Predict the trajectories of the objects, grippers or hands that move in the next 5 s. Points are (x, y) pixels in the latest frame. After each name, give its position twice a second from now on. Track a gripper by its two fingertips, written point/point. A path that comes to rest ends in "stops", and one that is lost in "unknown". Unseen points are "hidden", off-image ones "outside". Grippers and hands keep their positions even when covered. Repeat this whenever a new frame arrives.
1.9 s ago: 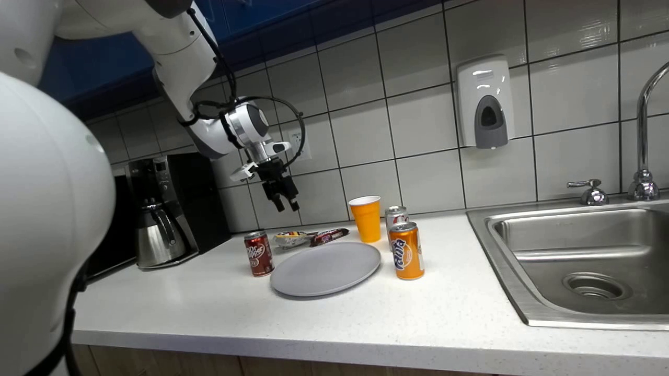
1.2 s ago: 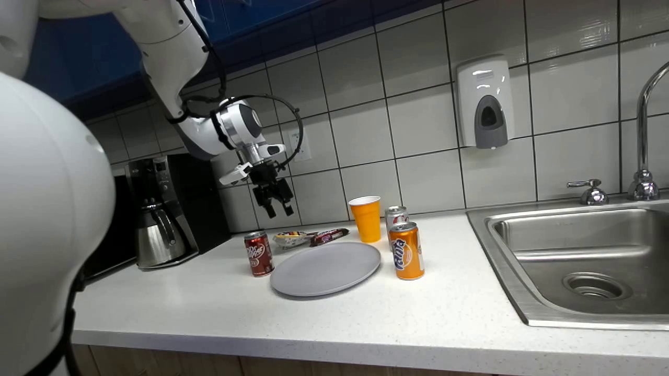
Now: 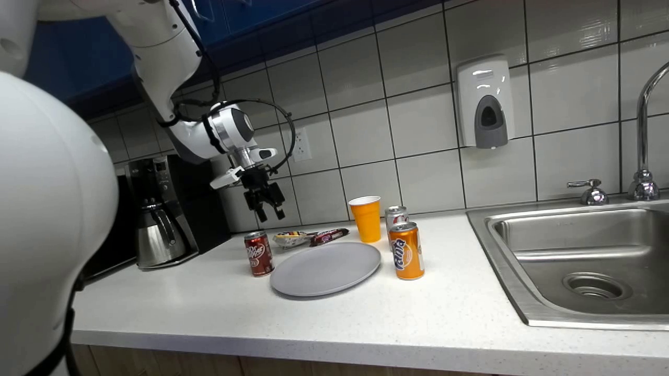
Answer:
gripper: (282, 217)/(265, 220) (279, 221)/(261, 224) (278, 231)/(259, 233) (276, 230)/(257, 231) (281, 234)/(259, 234) (284, 233)/(260, 235) (275, 239)/(249, 240) (271, 241)/(246, 242) (268, 243)/(242, 244) (264, 248)/(244, 248) (262, 248)/(245, 248)

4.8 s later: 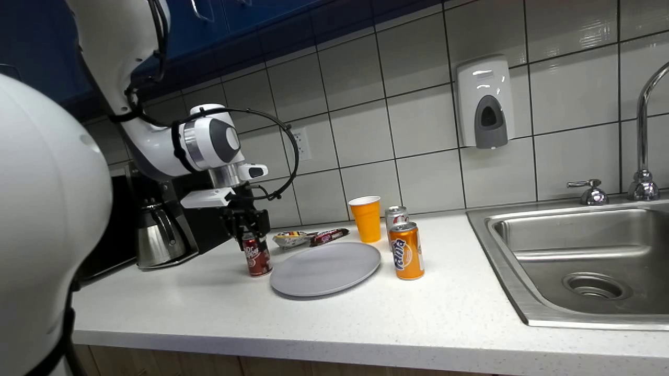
dark red Dr Pepper can: (257, 254) (258, 248) (260, 242) (263, 237) (271, 238) (279, 244) (284, 252) (287, 257) stops
gripper: (263, 248)/(245, 248) (262, 244)/(245, 244) (260, 235)/(243, 235) (269, 233)/(252, 232) (277, 232)/(260, 230) (285, 238)/(267, 236) (290, 246)/(272, 244) (293, 251)/(275, 248) (294, 255)/(276, 252) (298, 245)/(272, 241) (305, 225)/(278, 221)

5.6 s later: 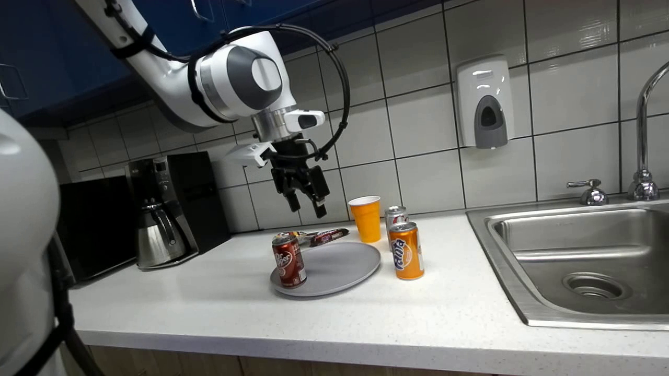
gripper: (322, 215)/(296, 210) (342, 210)/(317, 205) (363, 215)/(339, 208) (378, 218)/(354, 210) (394, 210)/(368, 204) (394, 210)/(368, 204) (392, 213)/(369, 208) (391, 227)/(369, 220) (402, 236)/(380, 228) (412, 238)/(389, 231) (418, 241)/(395, 235)

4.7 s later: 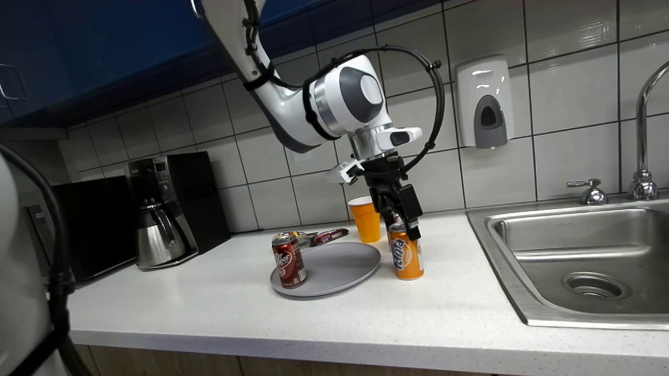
orange Fanta can: (407, 251) (405, 249) (404, 248) (399, 242) (386, 230) (361, 235) (349, 244) (338, 253) stops
gripper: (416, 239)/(393, 233) (417, 245)/(399, 240) (417, 244)/(401, 240) (411, 236)/(395, 233) (398, 225)/(382, 222) (372, 228)/(357, 226) (356, 238)/(343, 235) (346, 247)/(333, 243) (346, 246)/(329, 241) (357, 234)/(338, 227) (382, 217)/(360, 212)

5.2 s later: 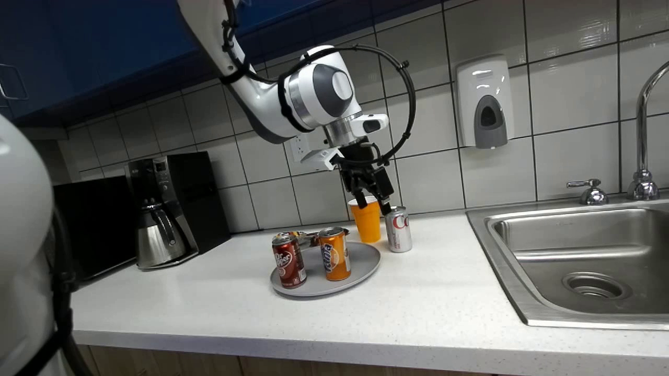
silver Diet Coke can: (398, 230) (398, 230) (398, 230) (398, 230) (398, 230) (396, 229) (384, 224) (370, 220) (357, 220) (343, 225) (330, 233)
gripper: (387, 213)/(364, 208) (399, 211)/(374, 207) (404, 214)/(379, 210) (409, 218)/(384, 214) (408, 222)/(391, 219) (408, 220)/(392, 218) (397, 214)/(380, 212) (380, 211)/(364, 210) (366, 211)/(350, 210) (351, 216)/(335, 216) (338, 222)/(323, 221)

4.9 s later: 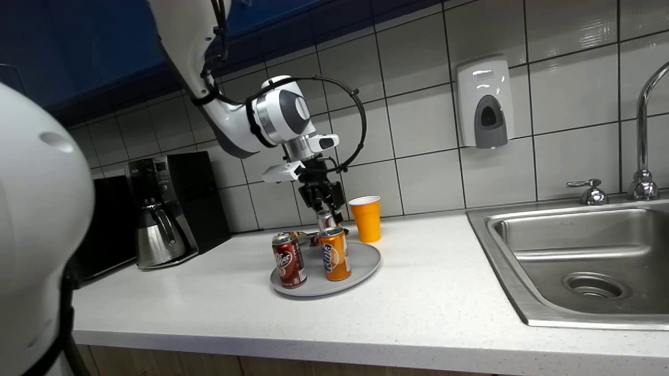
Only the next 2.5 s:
gripper: (339, 221)/(324, 221) (337, 227)/(321, 226) (338, 227)/(318, 226) (339, 215)/(316, 214) (337, 198)/(312, 199) (331, 190)/(303, 194)

